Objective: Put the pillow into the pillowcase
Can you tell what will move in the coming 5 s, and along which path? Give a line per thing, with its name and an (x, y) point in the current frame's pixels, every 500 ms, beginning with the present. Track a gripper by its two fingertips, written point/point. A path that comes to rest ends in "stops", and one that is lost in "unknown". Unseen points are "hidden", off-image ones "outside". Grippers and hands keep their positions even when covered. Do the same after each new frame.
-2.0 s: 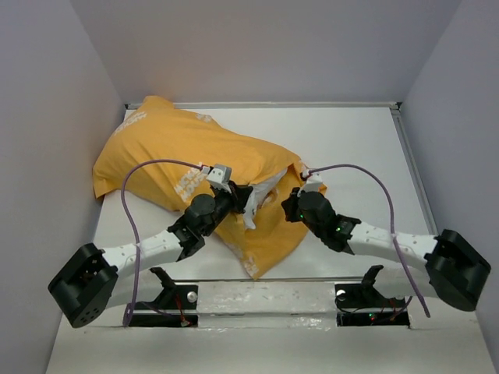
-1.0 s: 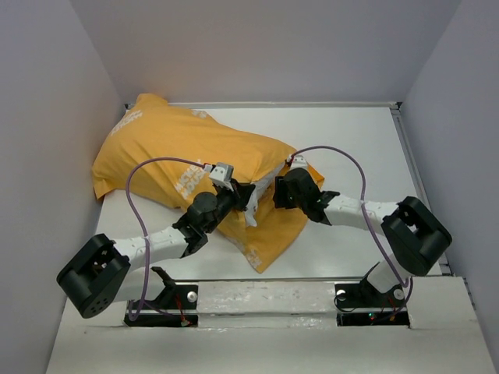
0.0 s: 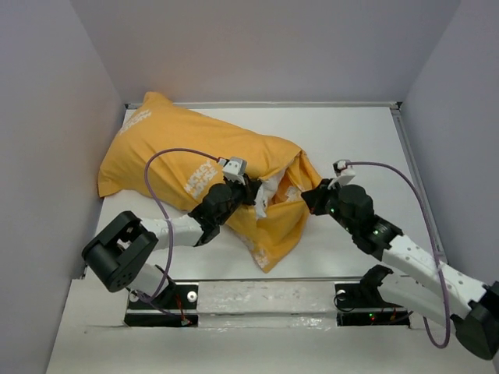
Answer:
orange Mickey Mouse pillowcase: (209, 168) (228, 162) (232, 159) (232, 158) (235, 161) (247, 151) (253, 162) (255, 164) stops
white pillow: (199, 157) (220, 151) (225, 150) (226, 150) (231, 149) (245, 141) (248, 148) (250, 150) (252, 150) (255, 151) hidden
robot's left gripper: (259, 180)/(259, 180) (267, 179)/(267, 179) (259, 186)/(259, 186) (268, 190)/(268, 190) (278, 187)/(278, 187) (284, 175)/(284, 175) (280, 201)/(280, 201) (281, 207)/(281, 207) (282, 203)/(282, 203) (283, 198)/(283, 198) (289, 201)/(289, 201)
robot's right gripper: (301, 195)/(301, 195) (312, 189)/(312, 189) (327, 151)/(327, 151) (288, 167)/(288, 167) (298, 219)/(298, 219) (295, 202)/(295, 202) (299, 195)/(318, 191) (328, 193)/(341, 195) (326, 194)/(326, 194) (339, 181)/(339, 181) (307, 174)/(325, 174)

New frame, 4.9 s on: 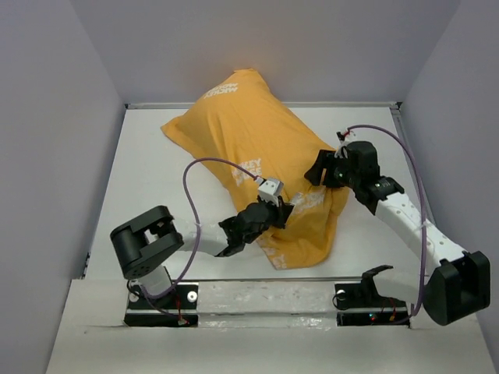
orange Mickey Mouse pillowcase: (260, 165) (249, 162) (274, 171) (275, 171) (276, 171) (268, 176) (240, 194) (211, 212) (207, 201) (213, 172) (219, 150)
white pillow: hidden (248, 151) (270, 164) (270, 164) (270, 164) (270, 164) hidden hidden hidden hidden hidden
robot's left gripper: (292, 206)/(292, 206) (258, 166)/(259, 166) (300, 171)/(316, 180) (203, 153)/(222, 153) (197, 168)/(213, 163) (211, 140)/(225, 135) (217, 136)/(217, 136) (131, 156)/(131, 156) (175, 162)/(175, 162) (189, 72)/(211, 67) (210, 137)/(230, 141)
robot's right gripper: (304, 175)/(319, 176) (309, 178)/(328, 174) (312, 171)/(332, 165) (269, 241)/(288, 227) (295, 219)/(317, 213) (292, 216)/(311, 211) (305, 207)/(305, 207) (296, 230)/(296, 230) (301, 171)/(301, 171) (325, 69)/(339, 79) (294, 181)/(312, 185)

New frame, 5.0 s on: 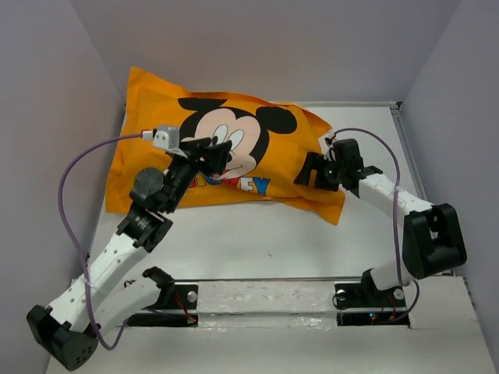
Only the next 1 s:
orange Mickey Mouse pillowcase: (218, 150) (228, 154) (243, 165)
robot's left gripper: (210, 138)/(230, 141) (194, 170)/(211, 173) (198, 170)/(211, 174)
robot's right gripper: (294, 181)/(312, 185) (299, 173)/(299, 173) (323, 181)/(334, 180)

